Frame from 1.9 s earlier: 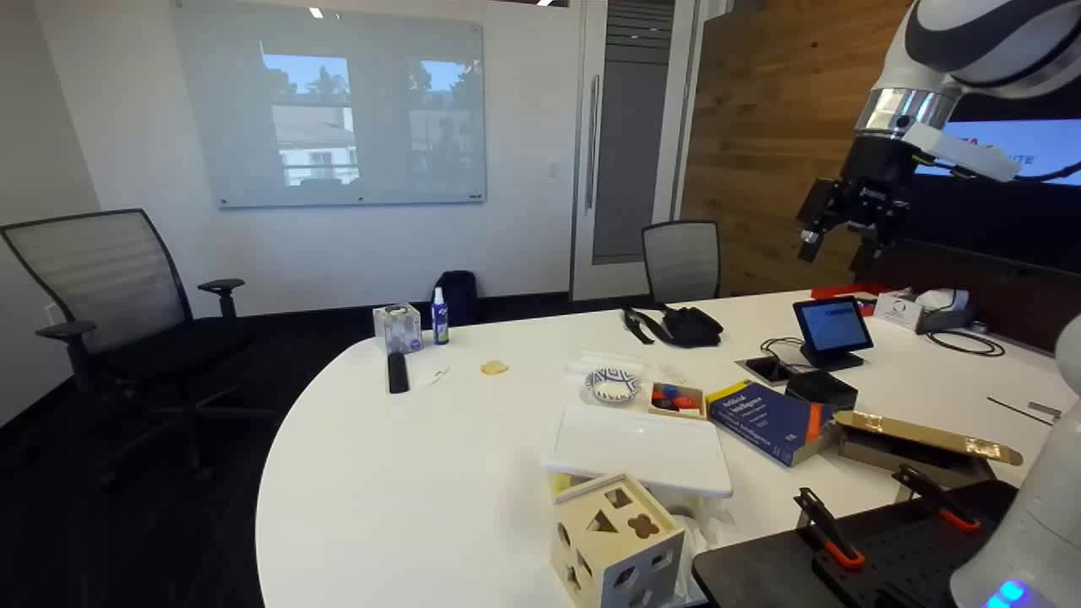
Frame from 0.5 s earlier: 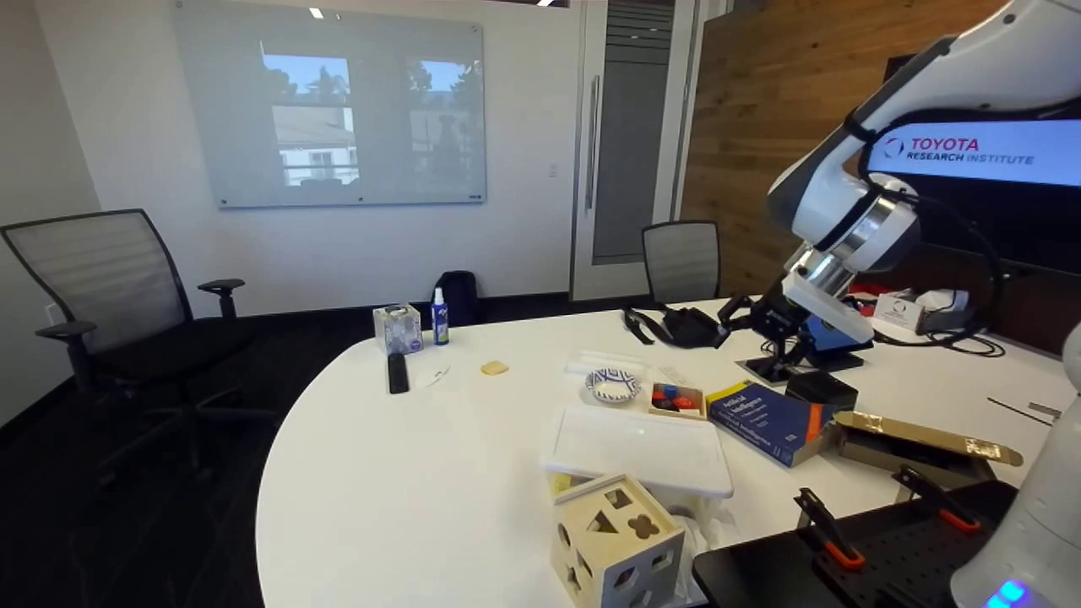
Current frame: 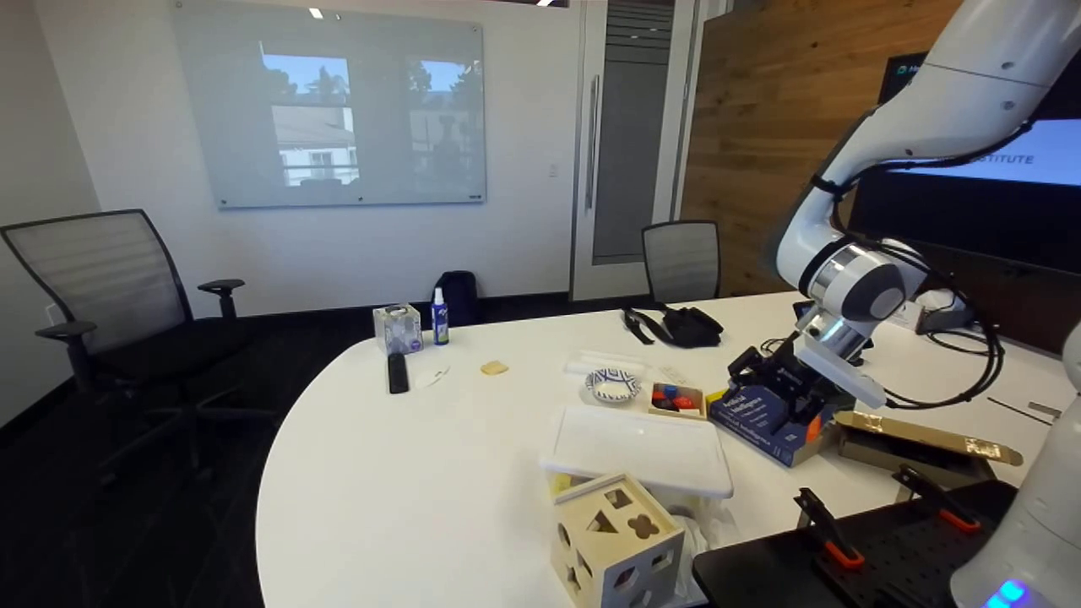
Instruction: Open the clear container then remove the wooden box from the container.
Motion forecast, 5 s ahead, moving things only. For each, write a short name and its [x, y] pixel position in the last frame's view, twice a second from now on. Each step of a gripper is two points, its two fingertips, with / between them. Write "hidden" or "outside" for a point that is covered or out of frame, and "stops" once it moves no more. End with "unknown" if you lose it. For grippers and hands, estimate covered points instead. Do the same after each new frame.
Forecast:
white plastic lid: [637, 448] [637, 448] [637, 448] [637, 448] [637, 448] [635, 447] [629, 445] [624, 445] [621, 449] [615, 456] [611, 460]
clear plastic container: [633, 480] [633, 480] [633, 480] [633, 480] [633, 480] [632, 479] [625, 477] [621, 477] [618, 481] [613, 488] [610, 493]
gripper: [771, 432]/[729, 404] [783, 468]/[739, 439] [771, 486]/[728, 458] [753, 486]/[712, 458] [741, 478]/[702, 449] [725, 473]/[694, 449] [715, 470]/[699, 458] [712, 467]/[699, 457] [711, 465]/[697, 458] [705, 465]/[691, 460] [702, 463]/[688, 459]

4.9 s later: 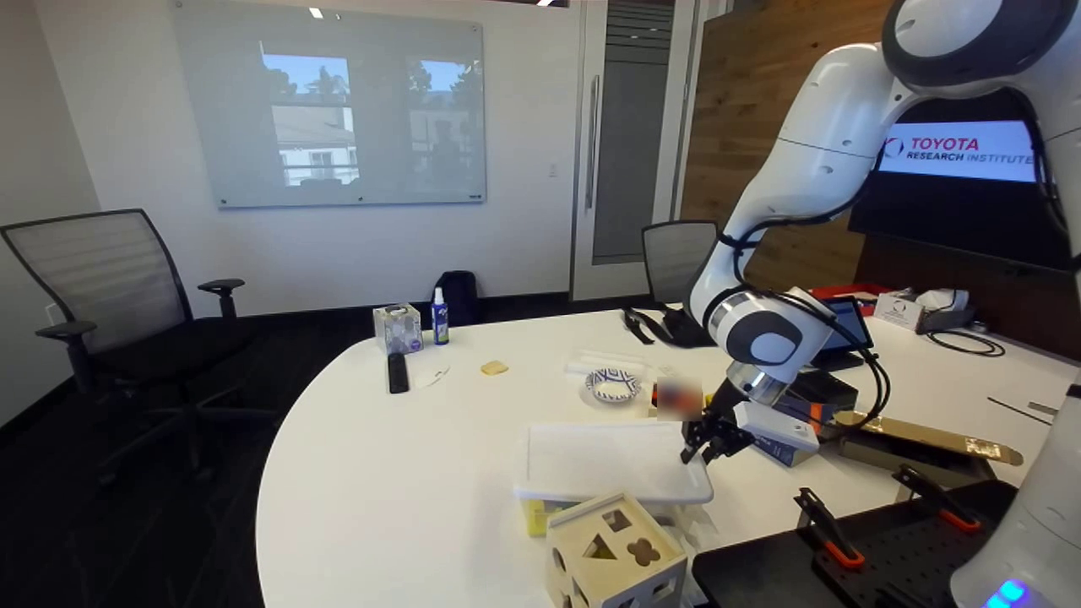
white plastic lid: [611, 461] [609, 457] [597, 442] [586, 429] [583, 436] [583, 437] [583, 437] [583, 437] [581, 436] [568, 431] [561, 427]
gripper: [702, 465]/[688, 462] [701, 455]/[686, 453] [689, 440]/[674, 436] [679, 399]/[667, 390] [690, 366]/[679, 351] [693, 392]/[667, 358] [665, 435]/[633, 399] [667, 476]/[629, 443] [662, 471]/[627, 441] [642, 460]/[611, 430] [627, 434]/[602, 402]

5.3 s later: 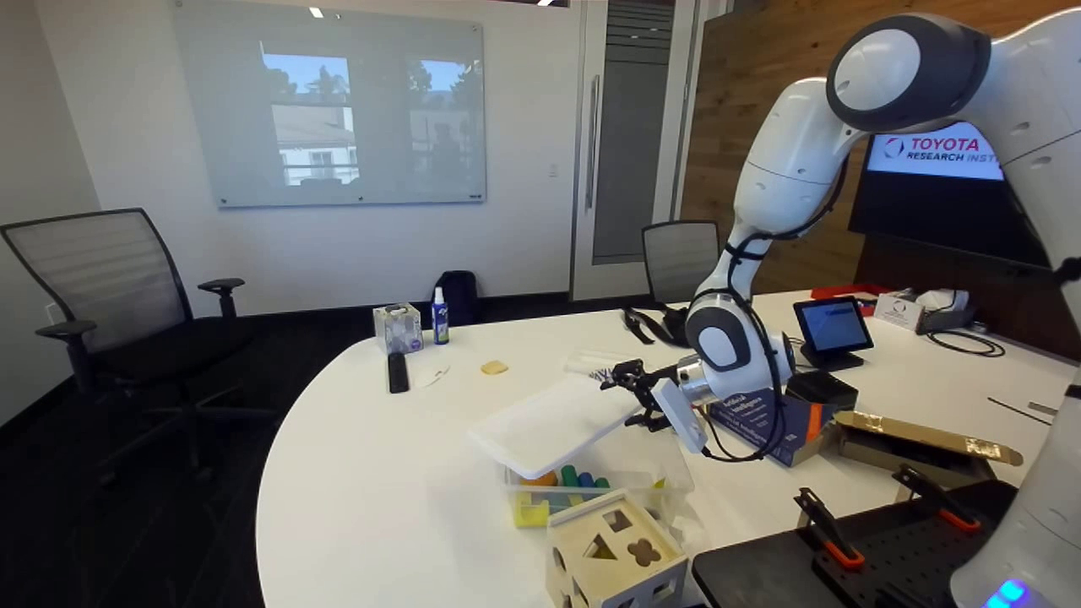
white plastic lid: [556, 424] [556, 421] [555, 422] [554, 424] [554, 425] [554, 426] [554, 426] [552, 429] [555, 432] [557, 435] [549, 448]
clear plastic container: [596, 481] [596, 481] [596, 481] [596, 481] [600, 481] [605, 481] [610, 480] [610, 485] stops
gripper: [627, 423]/[604, 391] [626, 443]/[599, 412] [638, 466]/[599, 444] [669, 488]/[624, 478] [675, 490]/[631, 482] [677, 484]/[633, 481] [680, 480]/[635, 480] [674, 481]/[629, 482] [678, 520]/[632, 524] [671, 527]/[633, 531] [647, 516]/[629, 517]

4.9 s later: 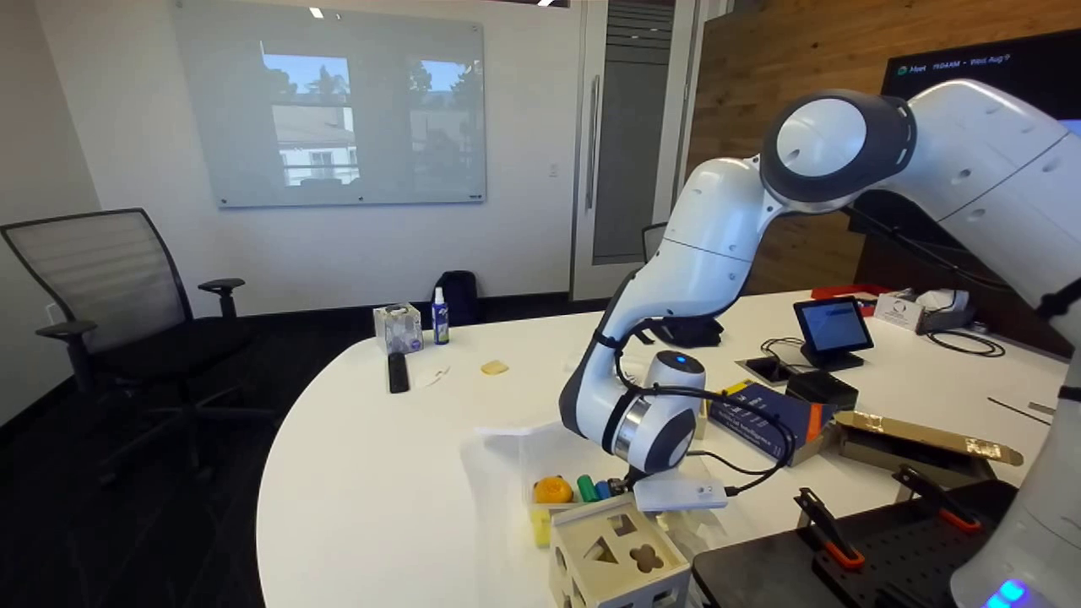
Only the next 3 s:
small gray cylinder: hidden [640, 495] [645, 447] [657, 370] [664, 331] [676, 383] [673, 401]
gripper: [651, 520]/[631, 522] [643, 498]/[627, 498] [652, 456]/[636, 452] [660, 369]/[647, 362] [670, 335]/[659, 326] [686, 391]/[675, 382] [675, 409]/[665, 400]

